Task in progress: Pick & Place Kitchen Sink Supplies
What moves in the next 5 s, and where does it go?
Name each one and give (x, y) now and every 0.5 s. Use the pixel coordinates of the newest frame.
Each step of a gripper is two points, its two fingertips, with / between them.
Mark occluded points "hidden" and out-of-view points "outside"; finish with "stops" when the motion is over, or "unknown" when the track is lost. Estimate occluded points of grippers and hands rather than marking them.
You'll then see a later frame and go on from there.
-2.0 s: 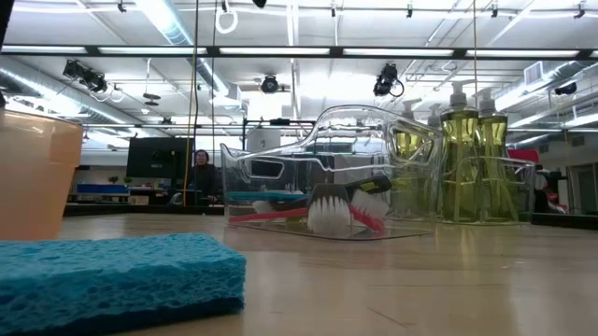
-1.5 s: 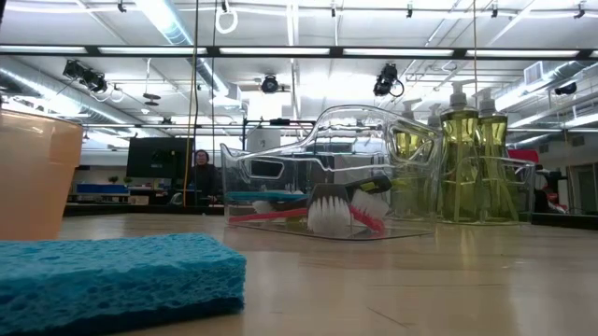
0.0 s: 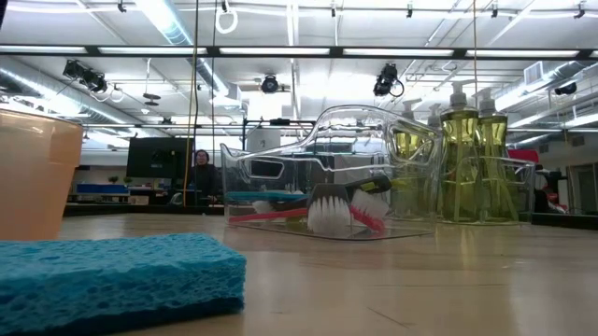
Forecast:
blue sponge: (114, 283) (114, 283) (114, 283) (114, 283) (114, 283) (114, 283) (113, 283) (111, 284) (128, 263) (204, 156) (280, 49)
robot's left gripper: outside (296, 21)/outside (274, 160)/(172, 139) (246, 193)/(145, 172) (235, 211)/(130, 183) (216, 224)/(111, 192) (243, 230)/(155, 208) (221, 260)/(133, 241) (185, 251)/(166, 247) (214, 232)/(212, 232) (322, 77)/(322, 77)

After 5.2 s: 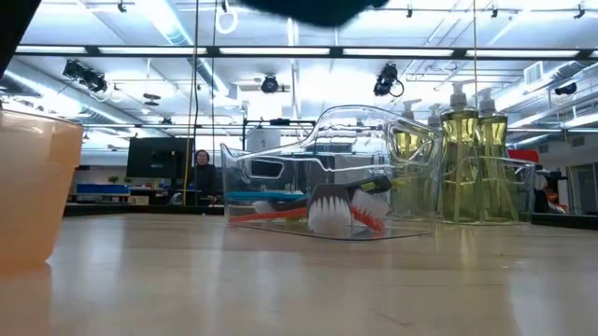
blue sponge: (310, 6) (168, 3) hidden hidden hidden (13, 82) hidden hidden hidden hidden hidden
robot's left gripper: (344, 5)/(344, 5) outside outside outside (15, 8)/(15, 8) (4, 69)/(4, 69) outside outside outside outside outside

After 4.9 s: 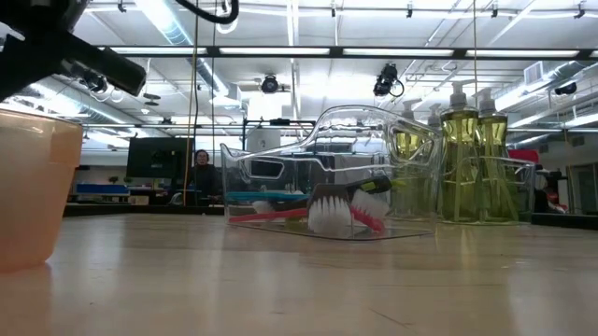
robot's left gripper: outside outside (139, 10)/(139, 10) outside outside outside outside (205, 15)/(205, 14) (182, 52)/(181, 51) (174, 54)/(174, 53) (174, 58)/(174, 57)
robot's right gripper: outside outside outside outside (371, 23)/(371, 24) (371, 36)/(371, 37) (398, 44)/(398, 44) (422, 62)/(422, 62) (423, 65)/(422, 65) (422, 68)/(421, 68) (423, 59)/(422, 59)

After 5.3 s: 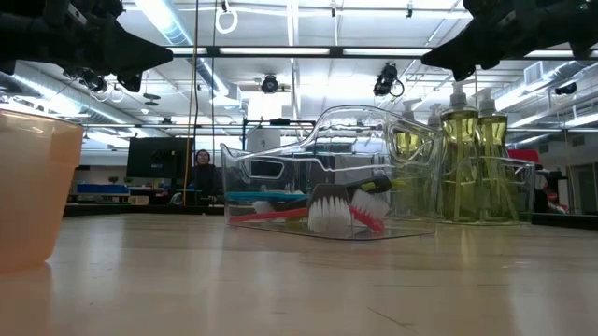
robot's right gripper: (422, 60)/(421, 61) (422, 60)/(421, 61) (422, 60)/(421, 61) (421, 66)/(420, 66) (425, 45)/(424, 45) (459, 35)/(458, 36) (474, 54)/(473, 54) (479, 73)/(478, 73) (480, 91)/(479, 91) (480, 82)/(480, 82) (476, 82)/(475, 83)

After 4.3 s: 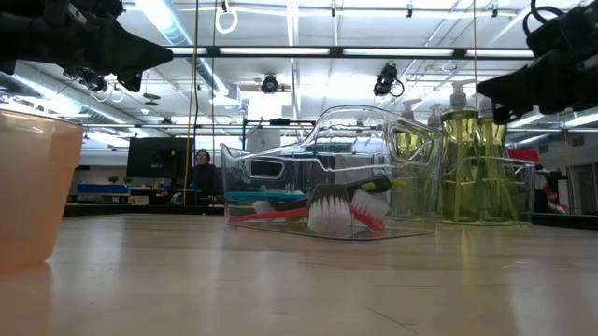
robot's left gripper: (174, 58)/(174, 57) (174, 58)/(174, 57) (175, 58)/(174, 57) (174, 58)/(174, 57) (175, 58)/(174, 57) (174, 55)/(173, 54) (169, 80)/(169, 80) (161, 91)/(160, 90) (160, 88)/(159, 87) stops

